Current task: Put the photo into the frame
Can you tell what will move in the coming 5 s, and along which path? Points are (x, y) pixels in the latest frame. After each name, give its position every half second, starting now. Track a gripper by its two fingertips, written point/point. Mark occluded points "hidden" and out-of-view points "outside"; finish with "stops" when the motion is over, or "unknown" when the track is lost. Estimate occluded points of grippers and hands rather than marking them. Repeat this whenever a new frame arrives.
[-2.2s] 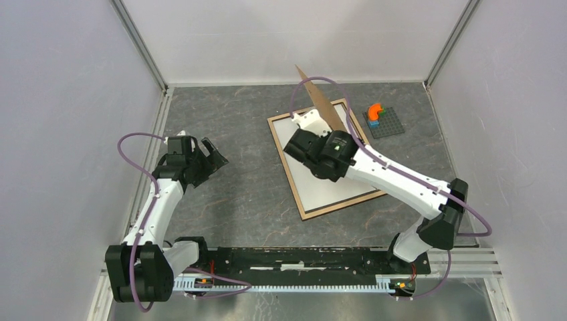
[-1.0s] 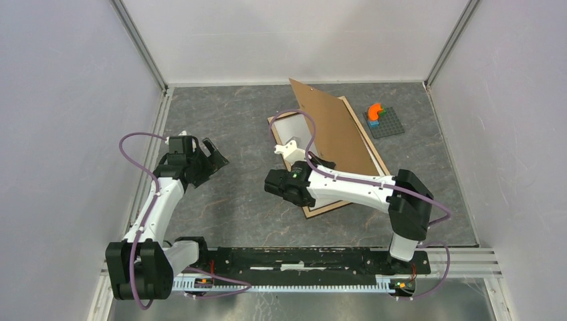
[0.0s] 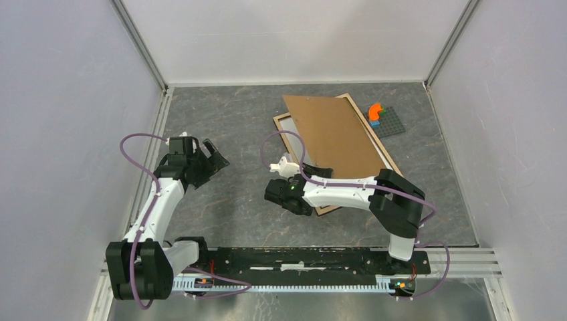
wooden picture frame: (337, 152) (339, 152) (339, 152) (339, 152) (339, 152) (313, 157) (307, 158) stops
brown backing board: (338, 147) (340, 150) (339, 151) (339, 152) (339, 152) (313, 157) (307, 158) stops
robot's left gripper: (210, 177)/(228, 163) (228, 177)/(246, 166) (263, 185)/(281, 173) (273, 180)/(290, 167) (278, 180)/(298, 172) (266, 185)/(287, 182) (250, 166)/(268, 165) (253, 170)/(265, 170) (254, 170)/(264, 170) (255, 170)/(264, 170) (252, 178)/(262, 178)
robot's right gripper: (330, 171)/(331, 168) (329, 186)/(342, 169) (322, 195)/(340, 178) (332, 167)/(354, 161) (373, 148)/(395, 151) (348, 174)/(366, 174) (344, 180)/(366, 179) (341, 178)/(359, 175) (346, 178)/(353, 176) (346, 178)/(358, 174) (314, 193)/(331, 182)

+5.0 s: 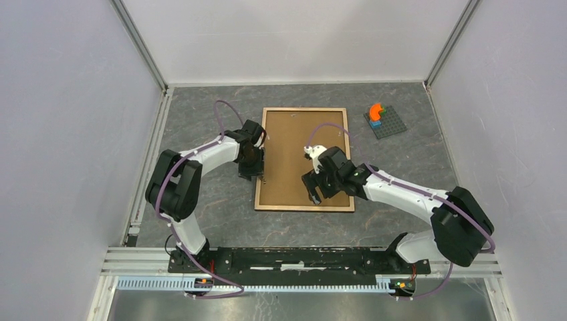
wooden picture frame: (305, 159) (305, 159) (305, 159) (298, 159) (290, 160) stops
brown backing board: (305, 159) (305, 159) (305, 159) (298, 159) (290, 160) stops
robot's left gripper: (251, 179)/(262, 179) (252, 180)/(262, 180) (252, 180)/(262, 180) (253, 178)/(257, 178) (222, 174)/(246, 175) (250, 217)/(264, 197) (265, 216)/(272, 201) (265, 213)/(270, 204) stops
robot's right gripper: (311, 197)/(327, 185) (304, 211)/(315, 196) (310, 214)/(317, 198) (310, 190)/(325, 175) (323, 179)/(341, 167) (329, 176)/(350, 167) (334, 178)/(356, 173) (327, 142)/(348, 143) (328, 139)/(342, 140) (335, 139)/(337, 140) (327, 146)/(343, 144)

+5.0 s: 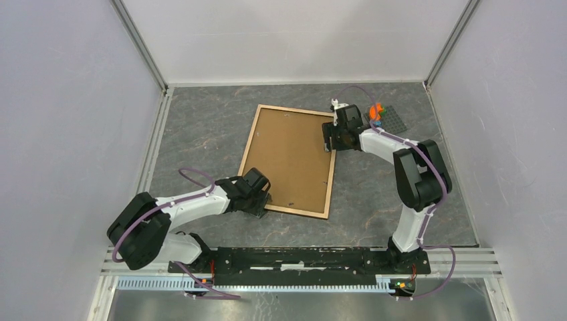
wooden picture frame: (290, 160) (289, 158) (288, 167) (286, 173) (283, 178) (279, 183) (279, 183) (278, 183) (277, 182) (271, 176) (270, 176)
brown backing board: (290, 160) (289, 158) (288, 167) (286, 173) (283, 178) (279, 183) (279, 183) (278, 183) (277, 182) (271, 176) (270, 176)
robot's left gripper: (265, 210)/(269, 200) (259, 204)/(261, 199) (228, 189)/(233, 187) (218, 177)/(223, 177) (216, 174)/(220, 175) (216, 174)/(220, 175) (217, 174)/(220, 175) (216, 174)/(220, 175) (217, 166)/(220, 167) (224, 144)/(224, 144) (230, 131)/(244, 133)
robot's right gripper: (326, 148)/(342, 146) (328, 169)/(340, 168) (332, 159)/(347, 155) (333, 162)/(351, 157) (331, 173)/(348, 169) (327, 166)/(341, 164) (330, 164)/(336, 164) (333, 166)/(336, 166) (330, 166)/(348, 169) (324, 156)/(346, 149) (320, 143)/(342, 135)

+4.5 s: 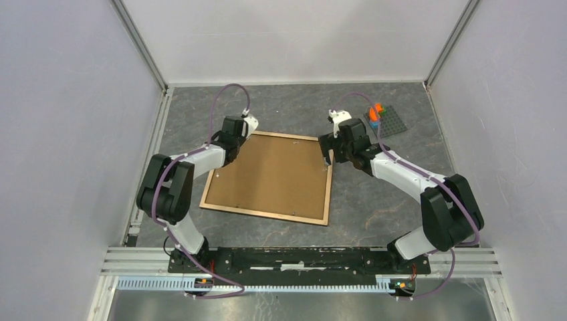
wooden picture frame: (270, 176) (270, 176) (270, 176) (270, 176) (272, 174) (287, 179) (291, 188) (282, 192) stops
brown backing board: (270, 176) (270, 176) (270, 176) (270, 176) (272, 174) (287, 179) (291, 188) (282, 192) stops
robot's left gripper: (227, 142)/(227, 142) (226, 134)/(246, 135) (246, 211)/(263, 191) (251, 228)/(259, 210) (256, 211)/(256, 210) (248, 193)/(248, 193) (244, 181)/(244, 181) (240, 176)/(240, 176) stops
robot's right gripper: (324, 156)/(346, 148) (320, 143)/(341, 136) (318, 147)/(339, 141) (319, 150)/(340, 144) (318, 152)/(340, 146) (322, 154)/(344, 147) (336, 154)/(359, 149) (324, 180)/(343, 174) (320, 203)/(336, 195) (317, 210)/(332, 203) (319, 209)/(330, 205)

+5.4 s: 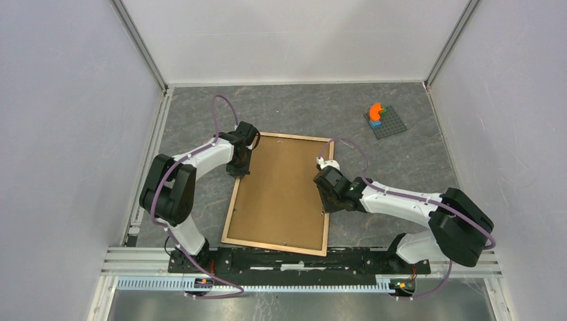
wooden picture frame: (281, 192) (281, 192) (281, 192) (283, 192) (283, 192) (283, 192) (283, 192) (282, 193) (282, 192) (281, 186) (281, 179)
brown backing board: (281, 192) (281, 192) (281, 192) (283, 192) (283, 192) (283, 192) (283, 192) (282, 193) (282, 192) (281, 186) (281, 179)
robot's left gripper: (240, 177)/(240, 177) (239, 177)/(240, 177) (240, 177)/(240, 177) (240, 177)/(240, 177) (241, 178)/(241, 178) (241, 177)/(241, 177) (241, 177)/(241, 177) (241, 177)/(241, 177) (241, 178)/(242, 178) (240, 174)/(240, 174) (243, 153)/(243, 153)
robot's right gripper: (324, 208)/(329, 206) (322, 208)/(336, 207) (321, 211)/(332, 214) (326, 210)/(331, 212) (318, 169)/(342, 165) (324, 168)/(340, 164) (323, 162)/(335, 160) (329, 161)/(333, 161) (328, 163)/(335, 164) (320, 176)/(338, 173) (336, 177)/(358, 170)

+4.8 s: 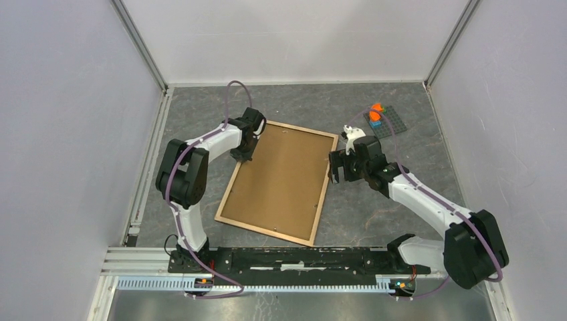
wooden picture frame: (280, 182) (282, 176) (283, 176) (283, 176) (283, 176) (288, 176) (296, 180) (297, 188) stops
brown backing board: (280, 182) (282, 176) (283, 176) (283, 176) (283, 176) (288, 176) (296, 180) (297, 188) stops
robot's left gripper: (241, 161)/(241, 161) (251, 148)/(252, 148) (233, 129)/(258, 134) (239, 190)/(258, 177) (241, 225)/(249, 212) (249, 214)/(250, 213) (242, 186)/(242, 186) (236, 181)/(236, 181) stops
robot's right gripper: (329, 174)/(351, 168) (341, 177)/(363, 170) (341, 177)/(363, 171) (339, 177)/(361, 172) (338, 178)/(359, 172) (338, 178)/(359, 173) (341, 180)/(362, 174) (346, 177)/(368, 173) (346, 175)/(362, 173) (350, 173)/(356, 174) (349, 174)/(356, 175)

